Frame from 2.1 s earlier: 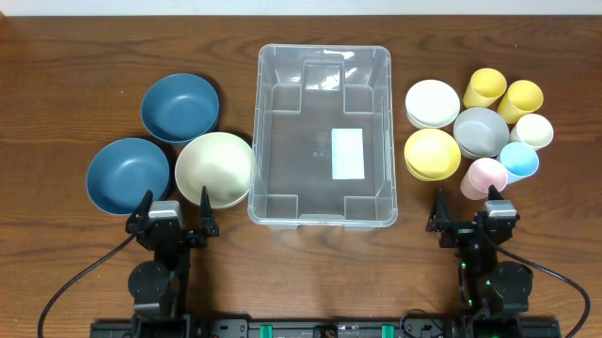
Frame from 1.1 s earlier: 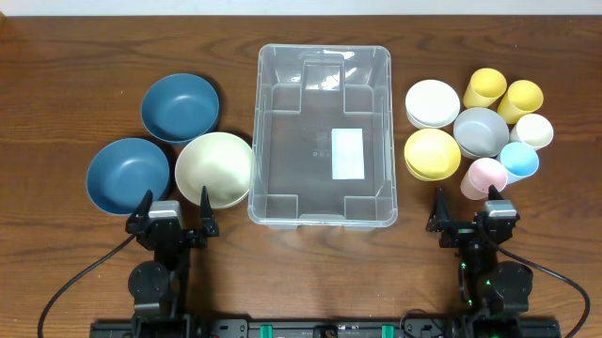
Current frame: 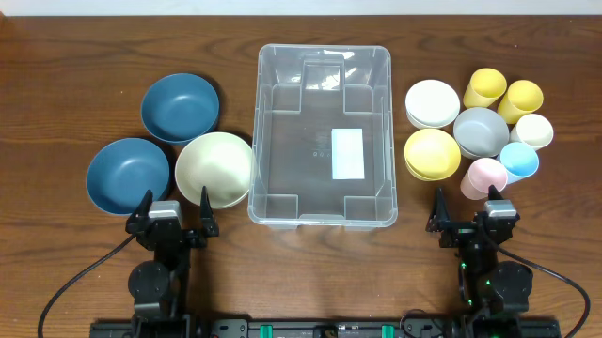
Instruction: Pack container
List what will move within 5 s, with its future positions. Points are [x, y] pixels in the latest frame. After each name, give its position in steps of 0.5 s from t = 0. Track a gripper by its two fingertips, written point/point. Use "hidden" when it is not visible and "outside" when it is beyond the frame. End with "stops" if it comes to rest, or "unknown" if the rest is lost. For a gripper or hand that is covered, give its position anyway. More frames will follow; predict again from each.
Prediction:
robot's right gripper: [437, 188]/[487, 188] [437, 188]/[487, 188] [437, 188]/[487, 188] [438, 185]/[489, 184] [462, 159]/[517, 165] [463, 134]/[519, 144] [494, 172]/[547, 202] [497, 175]/[538, 208] [489, 177]/[521, 208] [509, 175]/[526, 198] [498, 172]/[514, 192]

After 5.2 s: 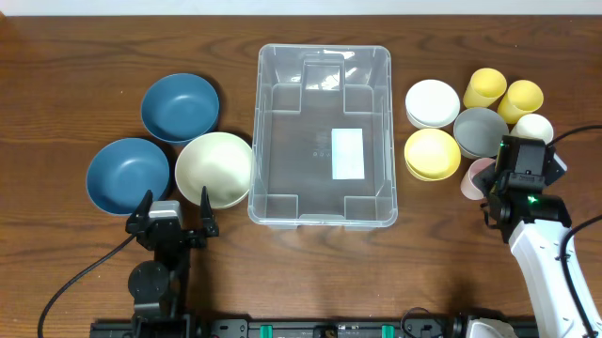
robot's left gripper: [153, 193]/[203, 190] [154, 193]/[205, 190] [155, 192]/[205, 190] [153, 187]/[205, 185] [112, 177]/[178, 174] [119, 162]/[181, 155] [53, 222]/[90, 171] [57, 228]/[73, 176] [80, 222]/[95, 177] [97, 226]/[112, 190] [108, 218]/[114, 205]
robot's right gripper: [494, 172]/[512, 194] [483, 142]/[515, 159] [466, 122]/[517, 132] [456, 152]/[504, 162] [454, 157]/[503, 168] stops

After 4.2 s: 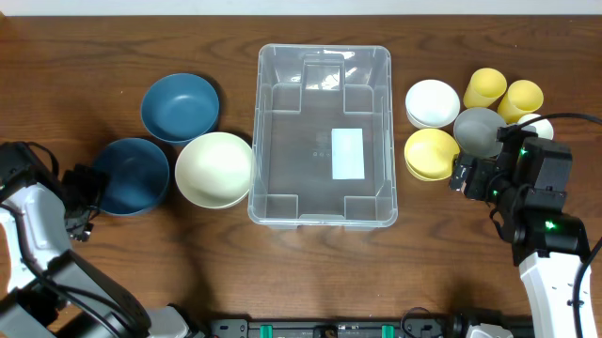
dark blue bowl: [128, 177] [126, 176] [124, 175] [105, 170] [119, 125] [190, 91] [281, 96] [316, 97] [328, 98] [340, 104] [338, 108]
robot's left gripper: [90, 223]/[105, 184] [104, 226]/[116, 197] [110, 215]/[112, 209] [99, 210]/[99, 210] [79, 161]/[80, 160] [177, 100]/[178, 99] [248, 100]/[248, 100] [275, 86]/[276, 86] [283, 88]/[284, 88] [300, 99]/[301, 99] [301, 106]/[302, 106]

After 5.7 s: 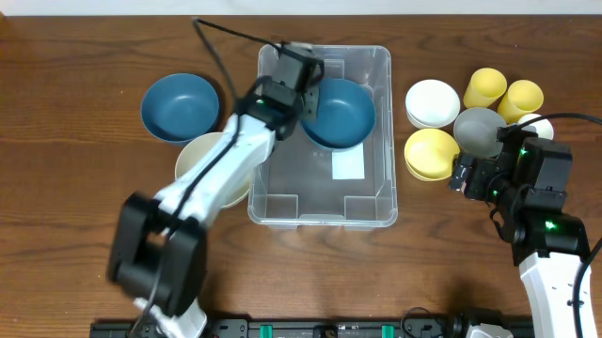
dark blue bowl: [180, 108] [180, 108] [180, 108] [180, 108] [180, 108] [180, 108] [180, 108] [178, 108] [170, 109] [163, 110] [197, 78]
robot's left gripper: [291, 87]/[304, 89] [173, 70]/[201, 63] [101, 112]/[128, 86] [131, 138]/[152, 114] [143, 150]/[162, 128] [146, 144]/[160, 128] [146, 142]/[160, 126] [154, 144]/[167, 129] [159, 141]/[163, 136] [140, 140]/[141, 139] [124, 97]/[125, 97]

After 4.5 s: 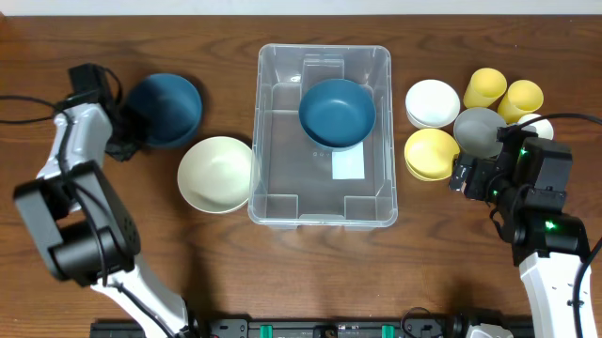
dark blue bowl: [163, 110] [197, 78] [242, 57] [318, 79] [342, 94] [339, 101] [335, 107] stops
robot's left gripper: [140, 140]/[141, 139] [124, 97]/[125, 97] [221, 75]/[221, 75] [283, 90]/[284, 89] [303, 101]/[304, 101] [302, 103]/[305, 103] [299, 103]/[308, 102] [267, 95]/[277, 93] [146, 147]/[169, 137] [157, 184]/[176, 173] [175, 196]/[192, 185]

